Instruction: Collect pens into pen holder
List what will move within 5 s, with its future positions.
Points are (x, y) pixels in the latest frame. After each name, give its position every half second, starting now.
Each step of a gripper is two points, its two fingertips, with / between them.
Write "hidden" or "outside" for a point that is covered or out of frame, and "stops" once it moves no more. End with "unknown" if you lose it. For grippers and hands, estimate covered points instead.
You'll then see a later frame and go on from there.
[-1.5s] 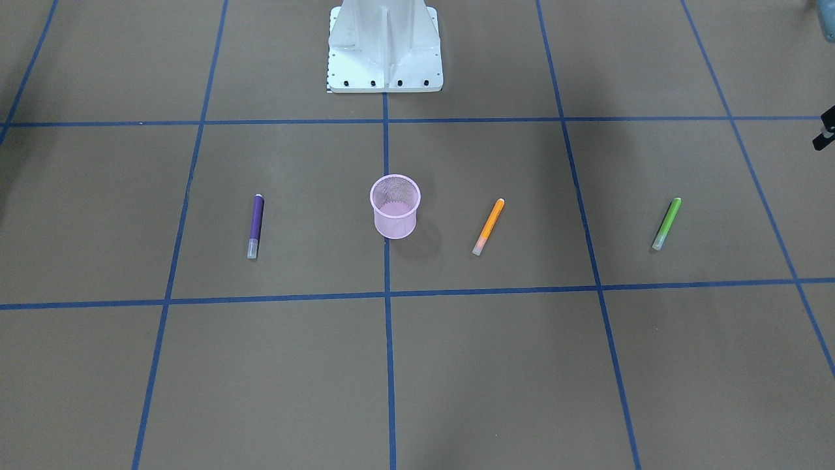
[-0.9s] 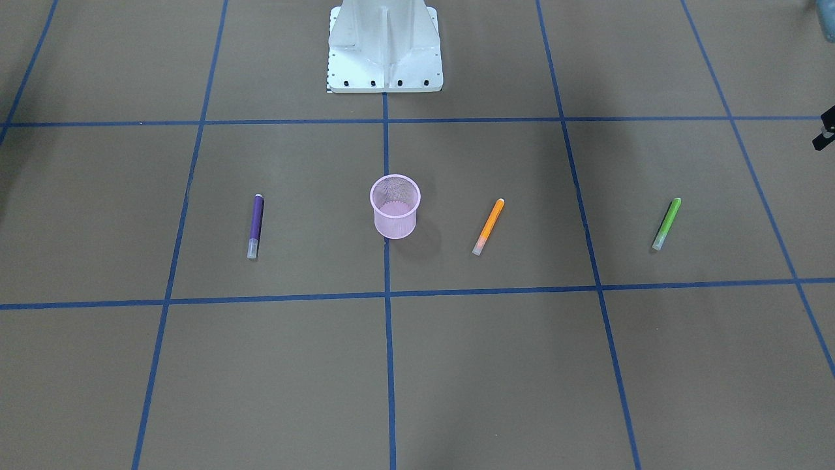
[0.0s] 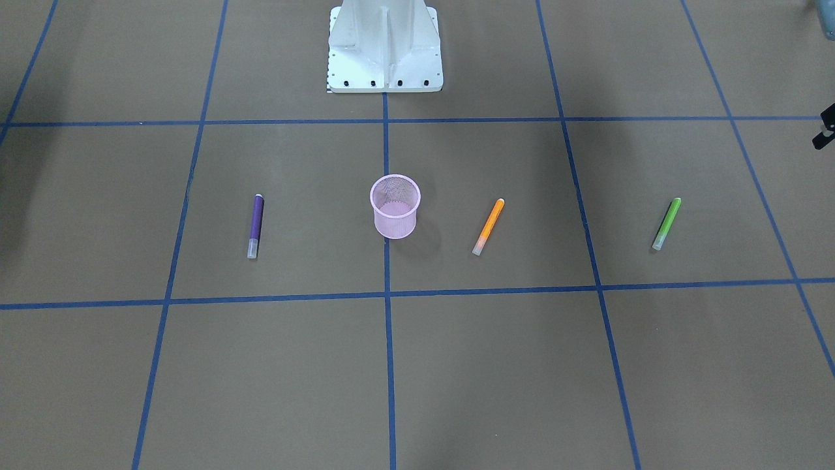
yellow pen: hidden hidden hidden (179, 252) (284, 217) (337, 200) (365, 192) (384, 194) (390, 201) stops
robot's left gripper: outside/(817, 147) outside/(817, 148) outside/(799, 151) (790, 184)/(741, 164) (754, 196)/(706, 174) (750, 200)/(702, 178) (749, 200)/(701, 178) (747, 203)/(699, 182) (720, 212)/(675, 191) (695, 225)/(658, 203) (683, 235)/(652, 216)
robot's right gripper: outside outside (78, 263)/(69, 265) (185, 256)/(176, 258) (297, 222)/(288, 224) (361, 198)/(352, 201) (376, 192)/(367, 194) (391, 193)/(382, 195) (405, 180)/(364, 191) (364, 180)/(315, 195) (274, 196)/(225, 207)

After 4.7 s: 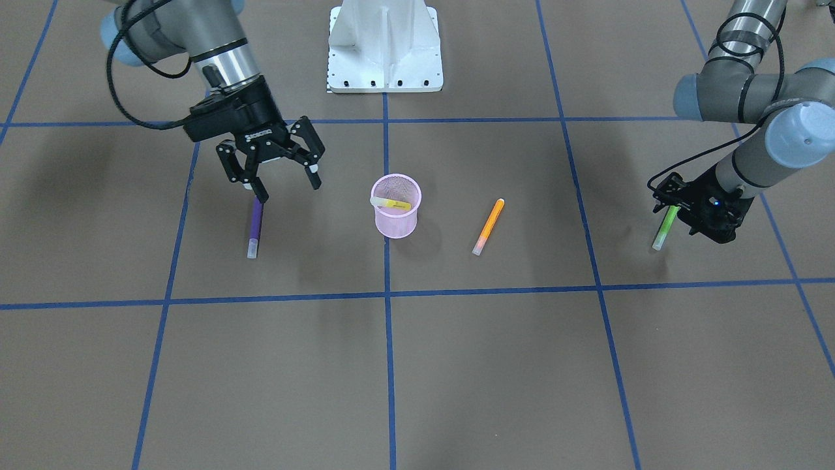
green pen: (667, 223) (667, 223) (666, 223) (665, 222) (649, 220) (580, 210) (510, 200) (449, 191) (402, 185) (395, 189) (390, 193)
robot's left gripper: (691, 232)/(657, 211) (681, 238)/(652, 221) (675, 238)/(652, 224) (669, 235)/(656, 227) (660, 231)/(653, 226) (624, 224)/(616, 219) (533, 208)/(524, 202) (435, 191)/(427, 186) (403, 190)/(395, 185) (393, 197)/(384, 192) (392, 197)/(382, 191)
robot's right gripper: (318, 189)/(269, 202) (242, 200)/(194, 210) (226, 201)/(177, 211) (221, 202)/(172, 212) (216, 203)/(166, 212) (192, 206)/(142, 215) (190, 213)/(141, 220) (193, 218)/(145, 223) (223, 210)/(177, 214) (237, 210)/(190, 212) (238, 212)/(192, 213)

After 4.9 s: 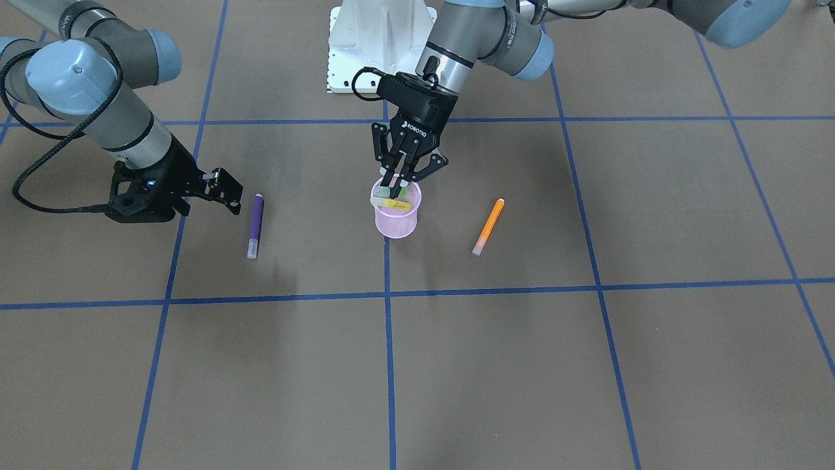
purple pen: (256, 226) (256, 226) (256, 226) (256, 226) (256, 225) (257, 225) (257, 225) (289, 220) (329, 213) (367, 207) (377, 197)
robot's left gripper: (392, 197)/(383, 192) (398, 197)/(378, 185) (427, 199)/(380, 175) (471, 215)/(421, 195) (478, 211)/(428, 191) (478, 208)/(427, 188) (477, 203)/(426, 181) (494, 202)/(442, 181) (528, 207)/(477, 188) (536, 212)/(486, 193) (537, 214)/(487, 195)
robot's right gripper: (238, 212)/(191, 213) (244, 216)/(198, 217) (267, 232)/(224, 231) (272, 238)/(234, 235) (270, 235)/(242, 233) (271, 233)/(246, 231) (262, 230)/(254, 230) (272, 238)/(263, 237) (317, 234)/(308, 234) (373, 215)/(364, 216) (394, 200)/(385, 201)

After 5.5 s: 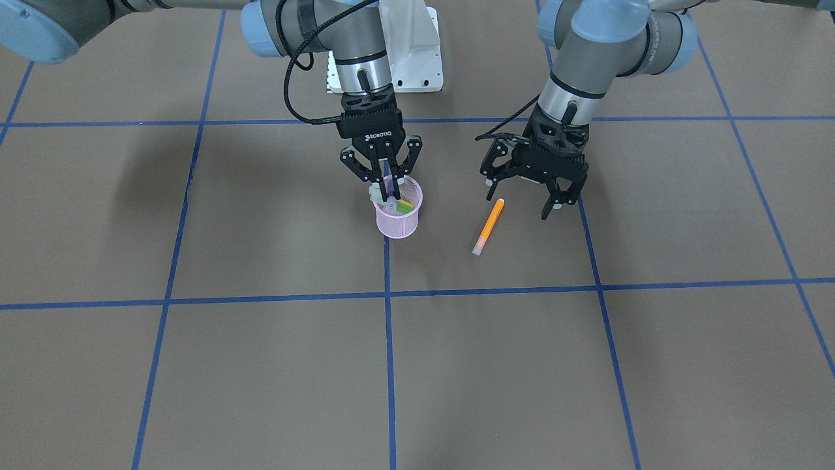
purple pen: (388, 187) (400, 207) stops
robot's left gripper: (540, 216)/(490, 198) (542, 219)/(494, 203) (540, 211)/(495, 196) (525, 219)/(486, 197) (510, 234)/(478, 216) (508, 236)/(479, 220) (500, 235)/(476, 221) (498, 237)/(475, 225) (498, 238)/(476, 226) stops
robot's right gripper: (398, 200)/(388, 201) (415, 190)/(371, 199) (368, 198)/(316, 207) (253, 223)/(201, 227) (186, 226)/(134, 228) (147, 223)/(96, 225) (142, 226)/(91, 227) stops

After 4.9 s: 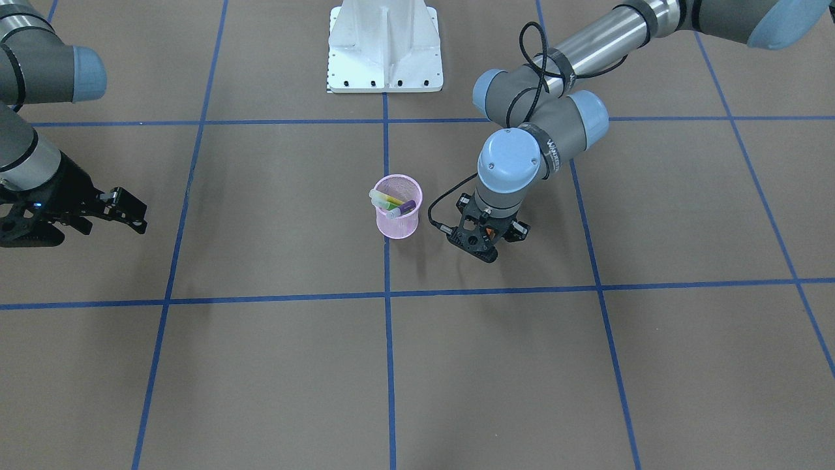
orange pen: (491, 228) (490, 227) (482, 221) (455, 214) (416, 210) (405, 202) (401, 195) (394, 189) (393, 194) (398, 206) (398, 206)
robot's left gripper: (497, 237)/(480, 228) (492, 234)/(486, 231) (486, 228)/(479, 224) (455, 215)/(447, 212) (413, 221)/(404, 219) (406, 211)/(397, 208) (398, 199)/(389, 195) (391, 192)/(383, 189) (392, 193)/(384, 189) (407, 195)/(371, 177) (497, 214)/(452, 191)
robot's right gripper: (144, 230)/(93, 231) (144, 230)/(93, 231) (140, 231)/(89, 232) (134, 232)/(83, 232) (133, 232)/(82, 233) (134, 232)/(82, 233) (134, 232)/(83, 233) (135, 231)/(83, 232) (135, 230)/(84, 231) (133, 227)/(82, 228) (70, 225)/(16, 228)

